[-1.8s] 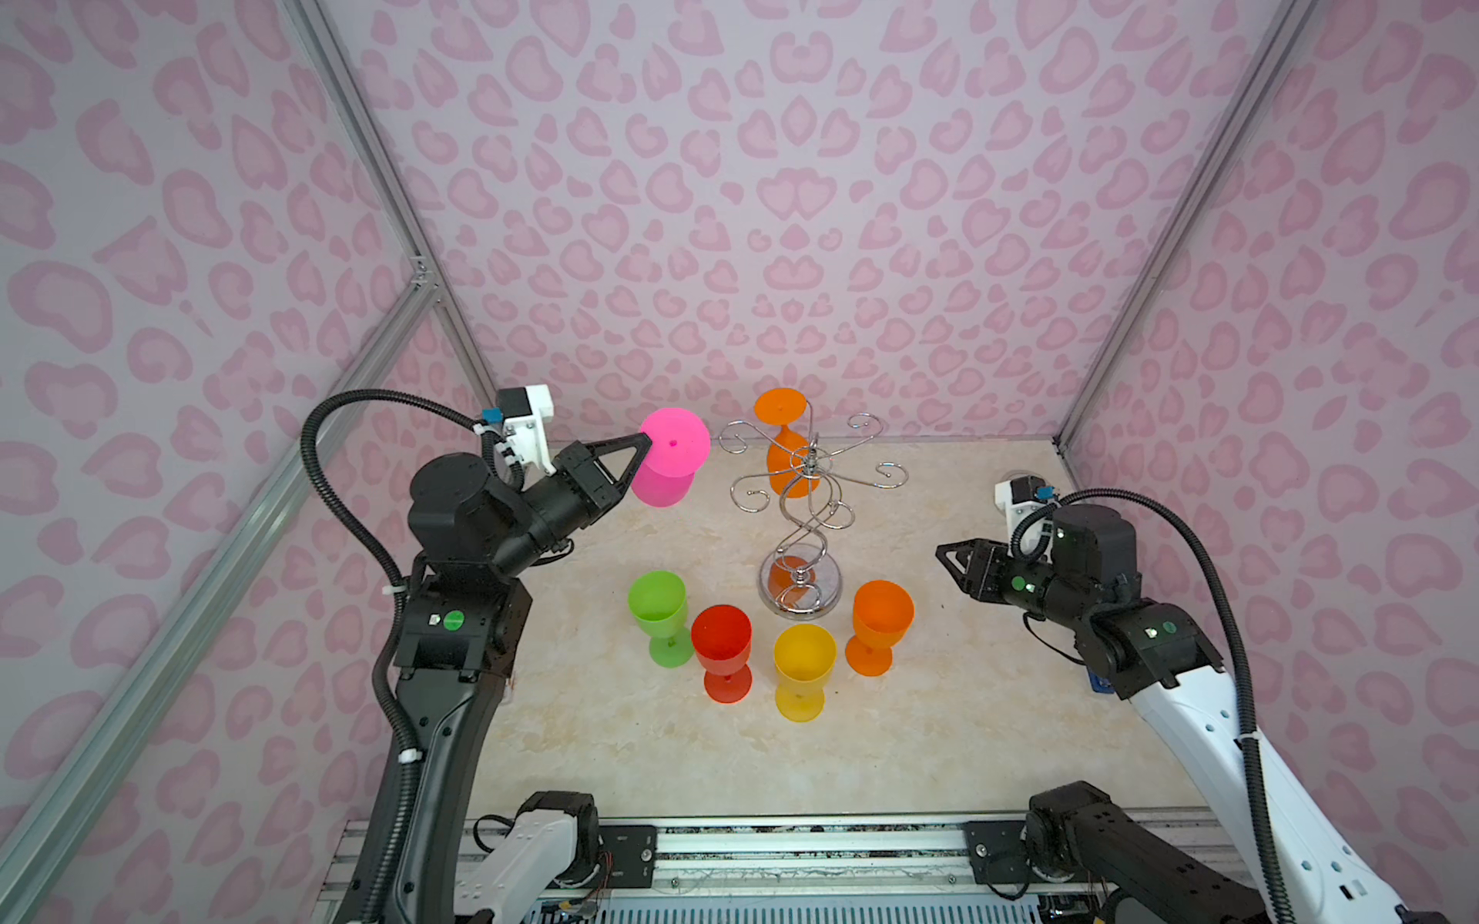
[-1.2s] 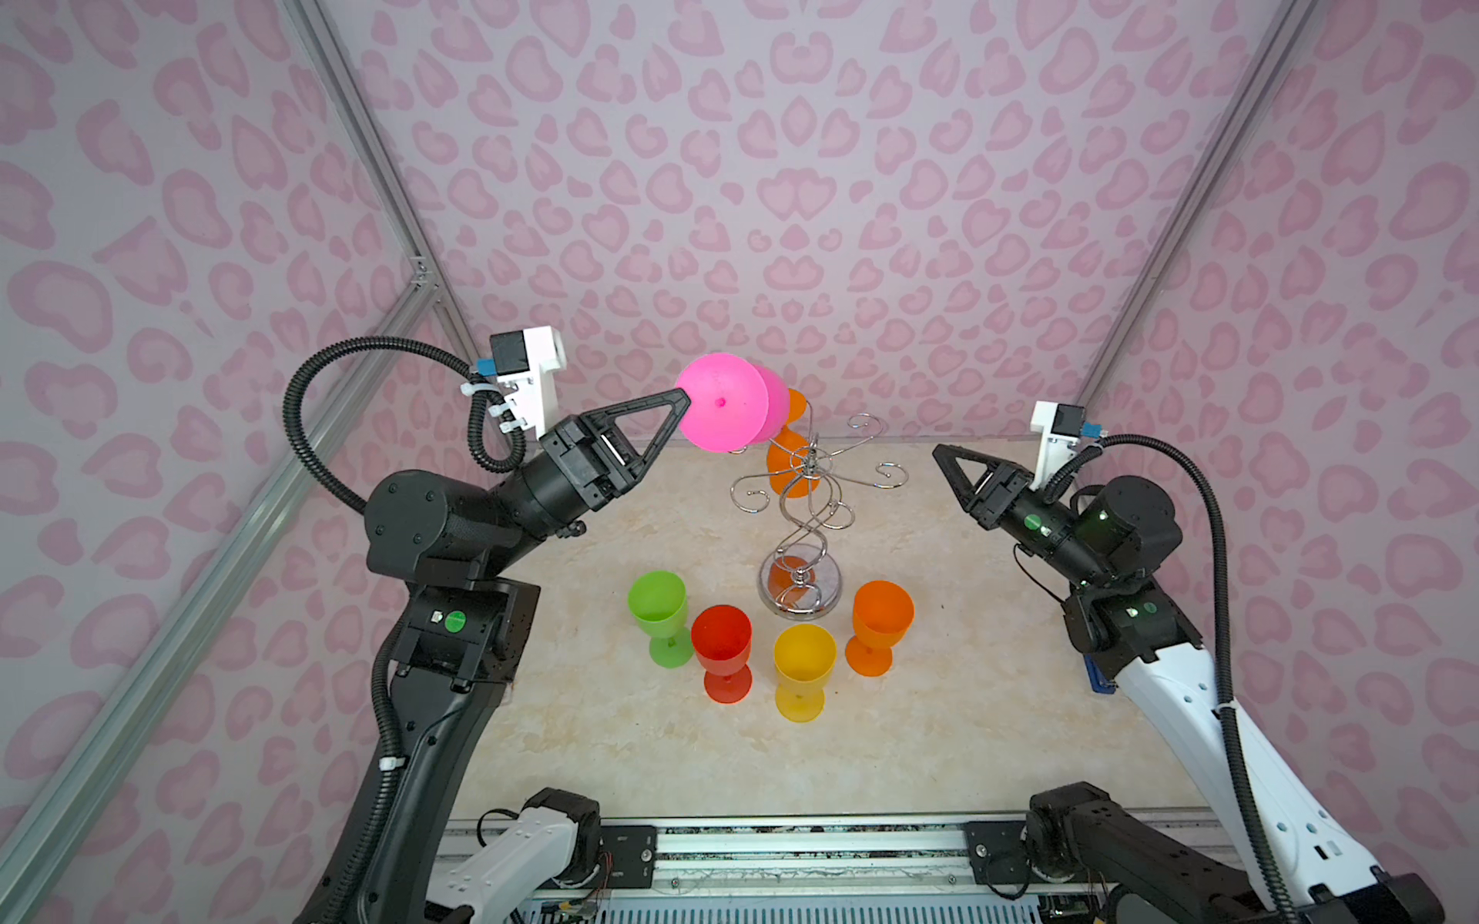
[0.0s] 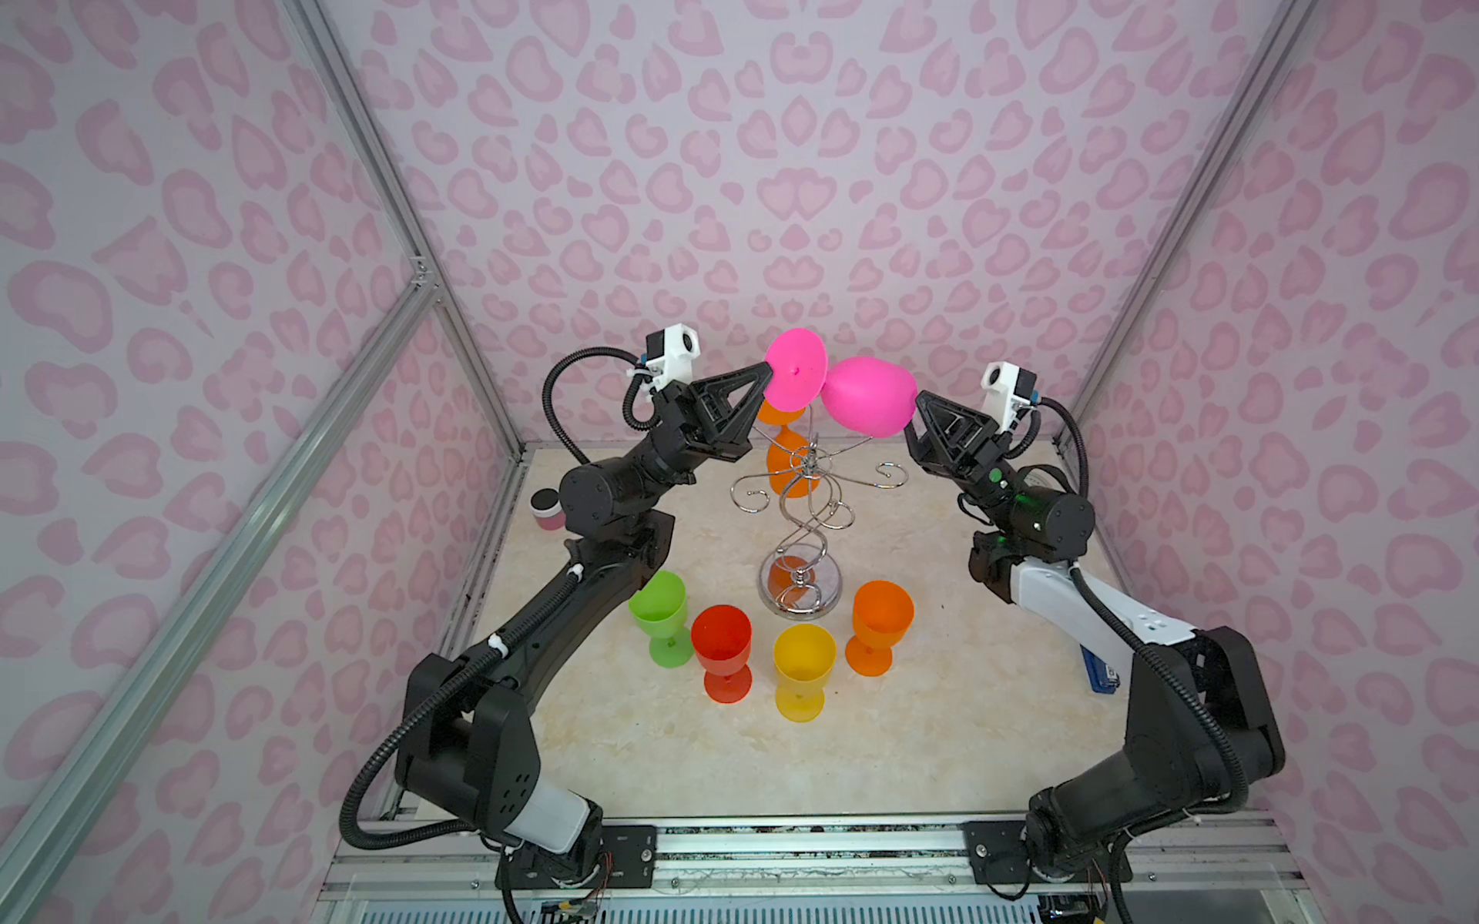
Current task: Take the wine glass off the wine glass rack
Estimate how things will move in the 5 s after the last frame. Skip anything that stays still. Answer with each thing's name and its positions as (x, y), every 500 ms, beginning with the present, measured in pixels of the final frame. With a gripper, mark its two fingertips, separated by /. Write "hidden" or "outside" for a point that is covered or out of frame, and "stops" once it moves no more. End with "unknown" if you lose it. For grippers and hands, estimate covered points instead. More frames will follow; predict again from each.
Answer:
pink plastic wine glass: (846, 388) (846, 388) (845, 395) (862, 400) (939, 390) (996, 470) (946, 557) (924, 568) stops
robot's left gripper: (772, 371)/(770, 370) (771, 368)/(769, 367) (772, 369)/(763, 364) (780, 379)/(755, 364) (782, 388)/(752, 374) (742, 391)/(738, 386) (700, 406)/(715, 404) (696, 417)/(713, 414) stops
robot's right gripper: (921, 395)/(901, 395) (906, 399)/(898, 398) (897, 407)/(891, 407) (913, 404)/(913, 404) (975, 378)/(975, 378) (1019, 477)/(1020, 477) (935, 555)/(935, 555) (902, 558)/(903, 558) (890, 556)/(891, 556) (890, 566)/(899, 563) (913, 553)/(929, 550)

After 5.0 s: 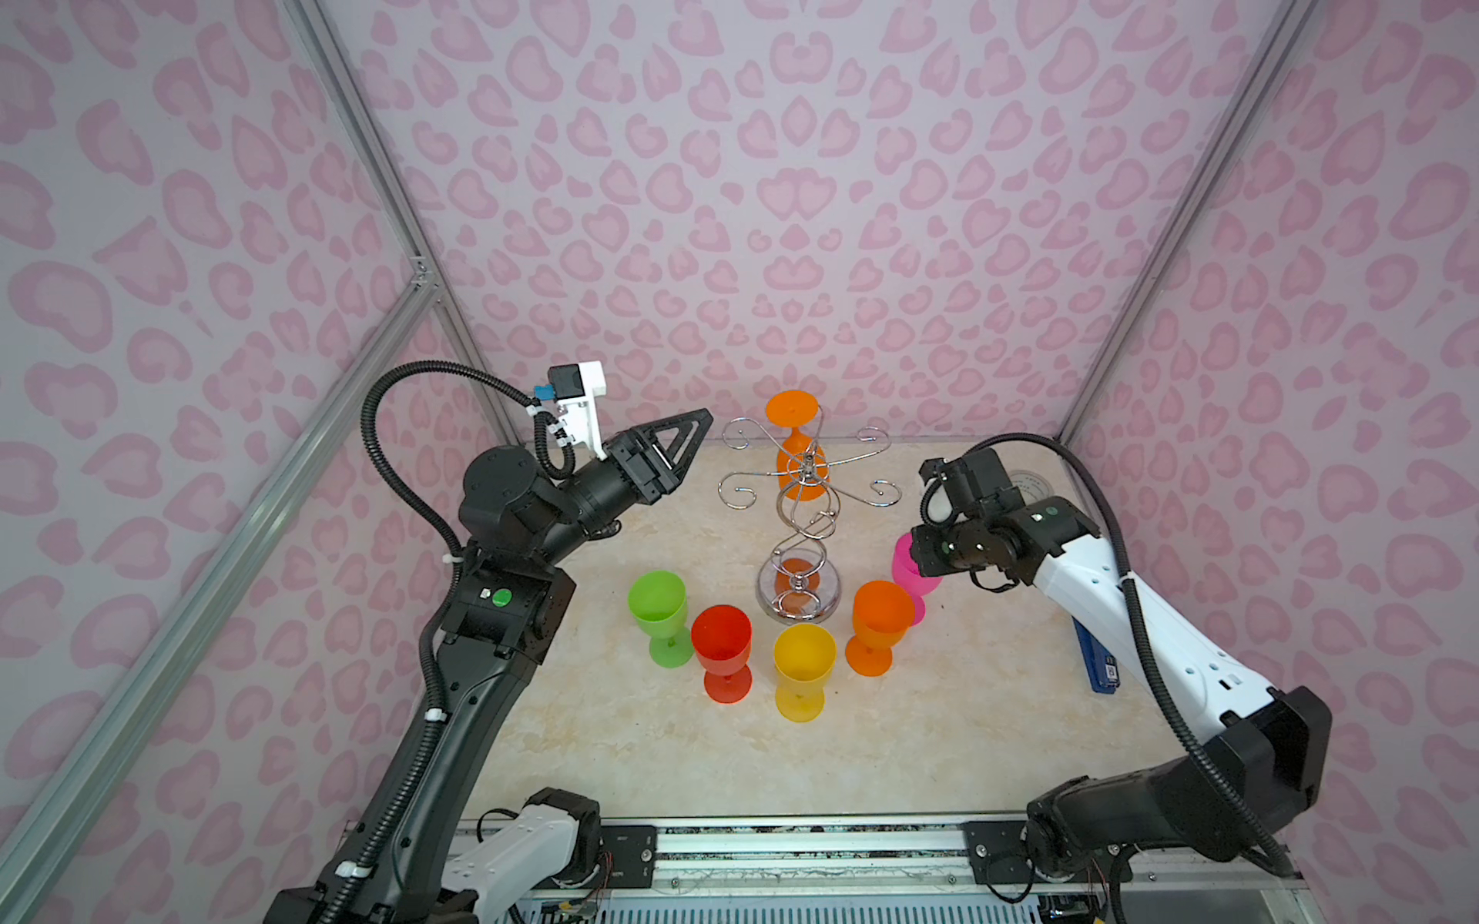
robot's left gripper: (688, 420)/(707, 415) (686, 401)/(705, 388) (706, 357)/(722, 340) (740, 377)/(752, 363) (759, 394)/(768, 384) (769, 403)/(775, 395) (770, 402)/(776, 395) (750, 384)/(758, 375) (704, 383)/(716, 376) (678, 391)/(693, 387) (678, 398)/(693, 394)
robot's right gripper: (913, 553)/(929, 550) (967, 479)/(984, 482) (895, 400)/(910, 402) (882, 418)/(897, 420) (901, 420)/(915, 422) (910, 420)/(924, 424) (910, 424)/(925, 428) (905, 418)/(919, 422) (841, 375)/(859, 377) (808, 400)/(827, 401) (800, 399)/(819, 401)

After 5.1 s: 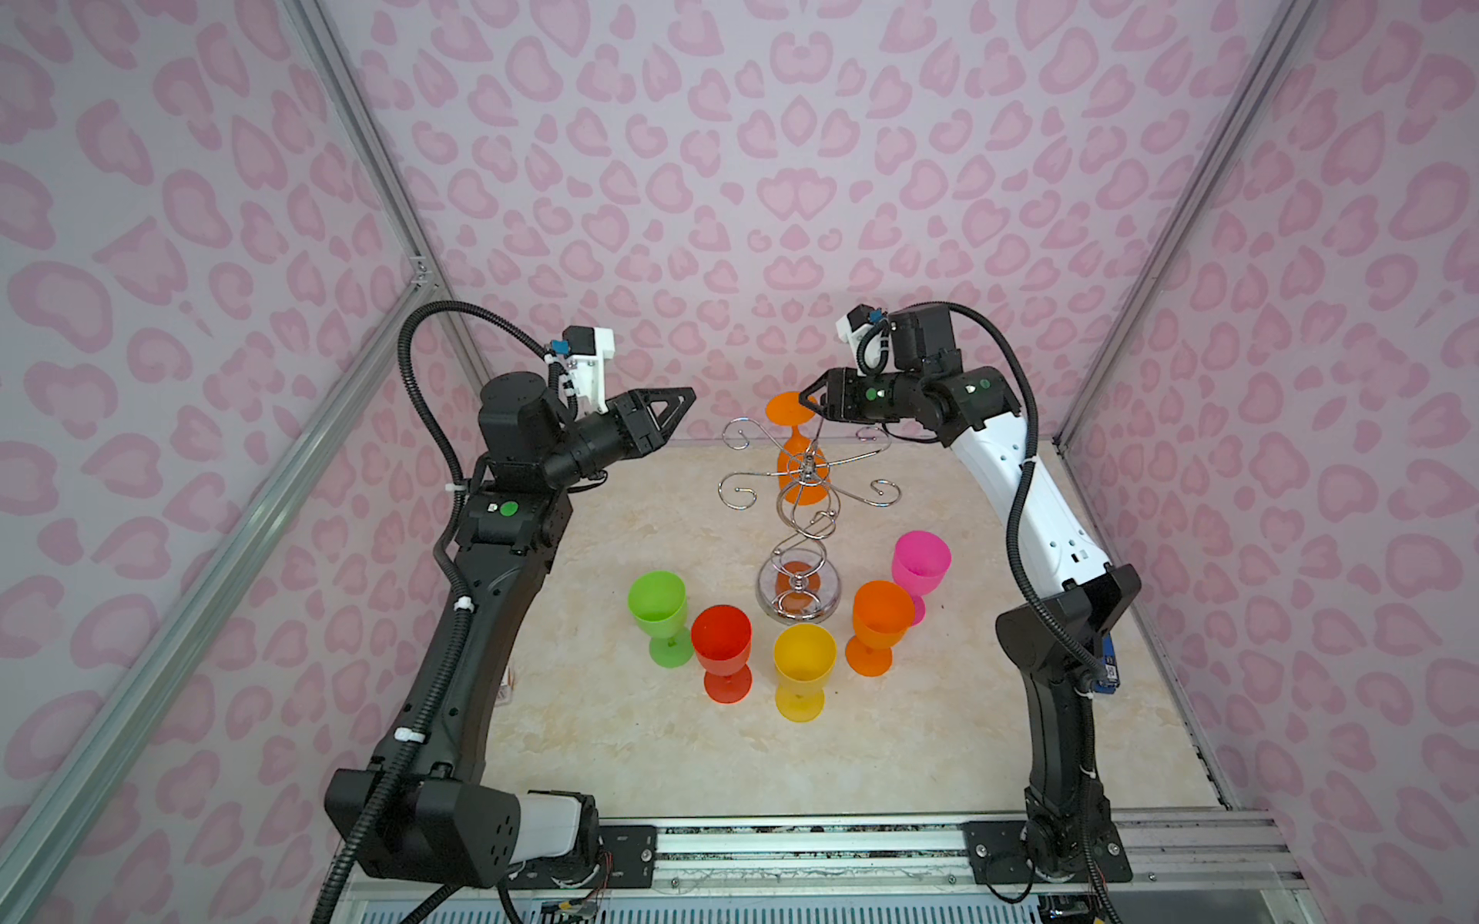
orange plastic wine glass: (800, 450) (797, 448) (809, 446) (811, 435) (812, 424) (815, 416) (820, 416) (811, 423) (784, 424) (778, 368) (777, 324)
robot's right gripper: (799, 398)/(818, 400) (794, 399)/(813, 401) (789, 402)/(805, 403) (802, 403)/(805, 404) (817, 390)/(817, 390) (823, 382)/(823, 382) (832, 387)/(832, 387) (818, 398)/(819, 398) (800, 397)/(800, 397) (793, 339)/(793, 339) (825, 292)/(825, 292)

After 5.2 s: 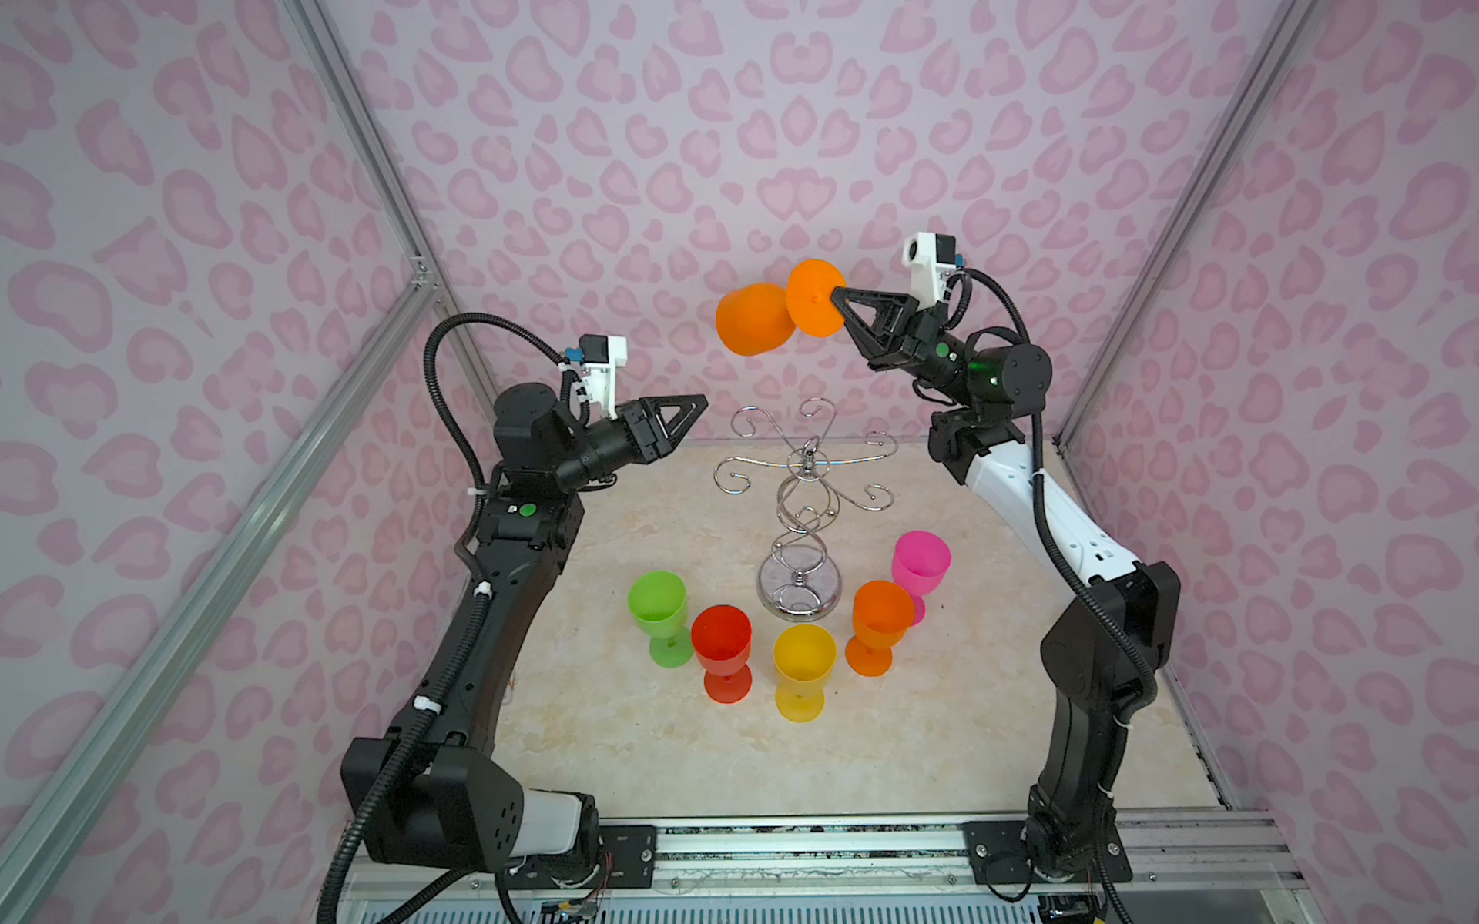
orange plastic wine glass: (774, 312) (753, 337) (746, 352) (742, 360) (741, 362) (739, 364) (739, 368) (733, 370) (718, 370) (694, 357) (628, 368)
robot's left gripper: (692, 403)/(706, 401) (693, 405)/(707, 413) (694, 397)/(709, 409) (703, 400)/(714, 411) (705, 405)/(711, 412) (710, 407)/(713, 412) (713, 414)/(714, 418) (706, 420)/(706, 422) (693, 422)/(694, 424) (675, 417)/(676, 419) (623, 383)/(625, 383)
robot's right gripper: (835, 293)/(835, 293) (831, 316)/(830, 317) (827, 335)/(826, 335) (830, 333)/(829, 333) (836, 326)/(835, 326) (839, 318)/(837, 318) (838, 318)/(837, 318) (848, 312)/(830, 318) (867, 305)/(848, 315) (902, 325)/(900, 332) (961, 419)/(977, 422)

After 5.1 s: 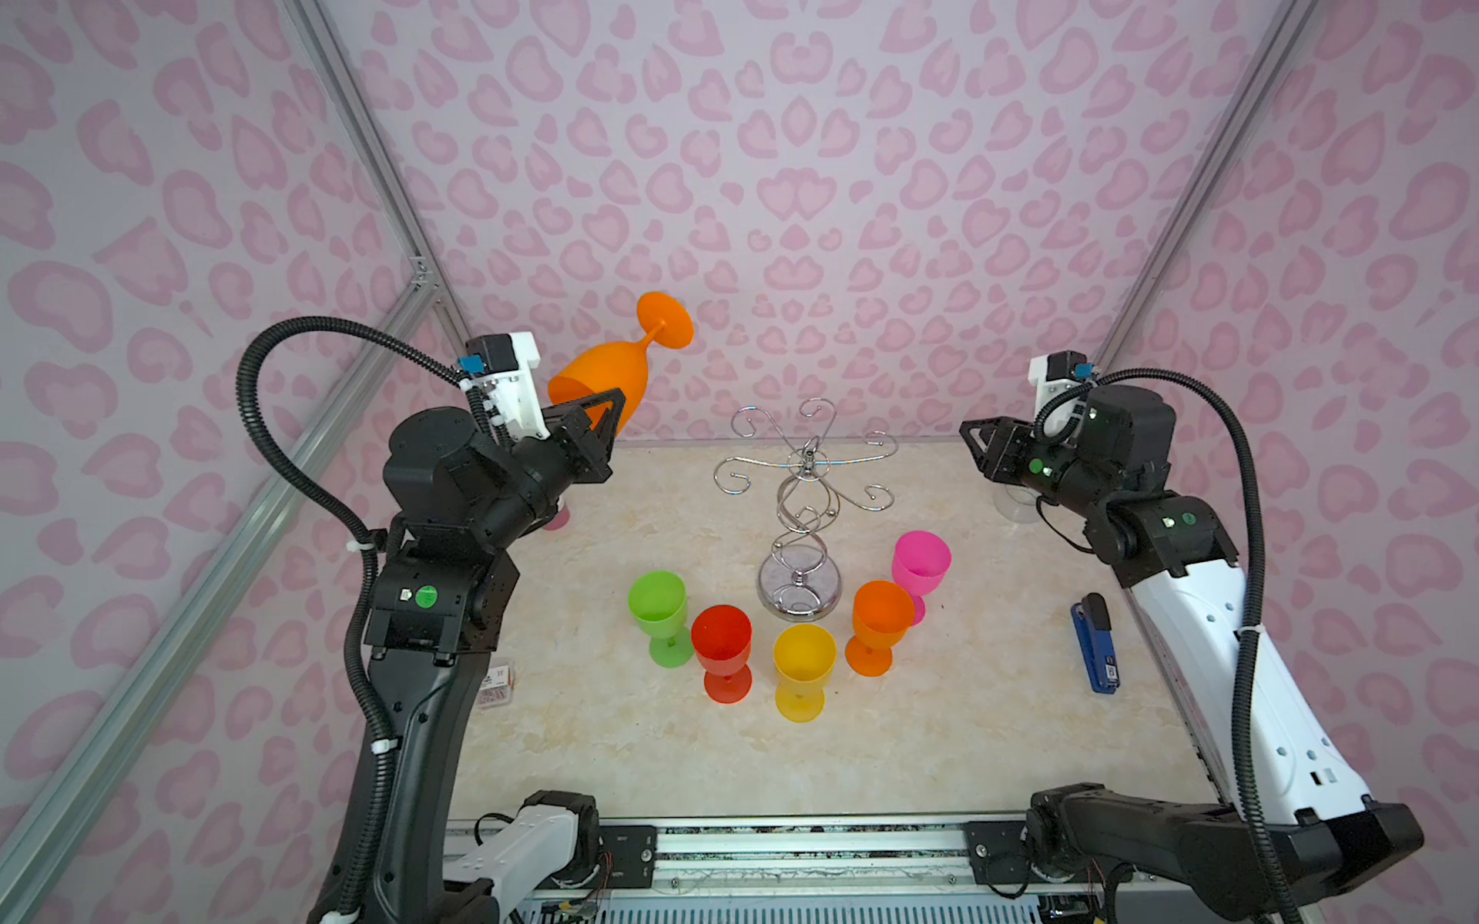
orange plastic wine glass: (612, 372) (624, 485) (654, 513) (659, 538) (664, 551) (669, 556) (675, 556) stops
robot's left gripper: (618, 395)/(620, 394) (636, 480)/(638, 479) (671, 508)/(673, 508) (675, 537)/(678, 537) (688, 546)/(690, 547) (691, 554)/(693, 554) (688, 552)/(703, 555) (666, 517)/(707, 524) (528, 526)/(584, 518) (533, 593)/(579, 578) (553, 579)/(601, 566)
robot's right gripper: (963, 426)/(979, 430) (956, 445)/(973, 449) (948, 451)/(965, 454) (944, 457)/(961, 460) (943, 460)/(960, 464) (943, 461)/(960, 465) (943, 461)/(960, 465) (944, 461)/(962, 465) (987, 474)/(1005, 480) (995, 504)/(1016, 510) (1006, 549)/(1030, 555)

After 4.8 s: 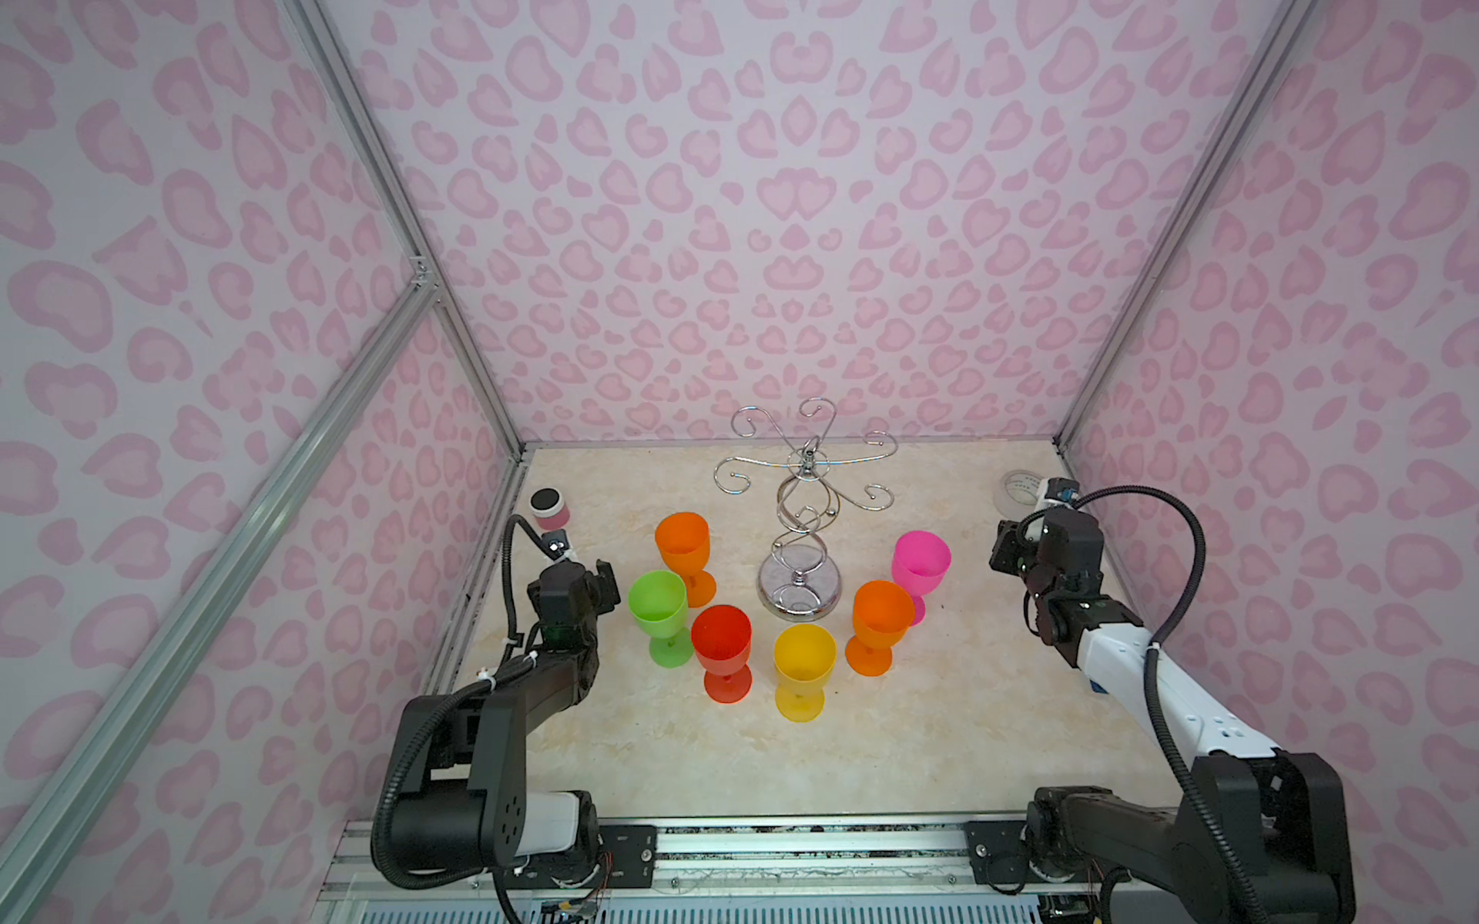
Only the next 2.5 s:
robot's right gripper: (1002, 524)/(1025, 531) (1001, 573)/(1027, 578) (989, 560)/(1048, 573) stops

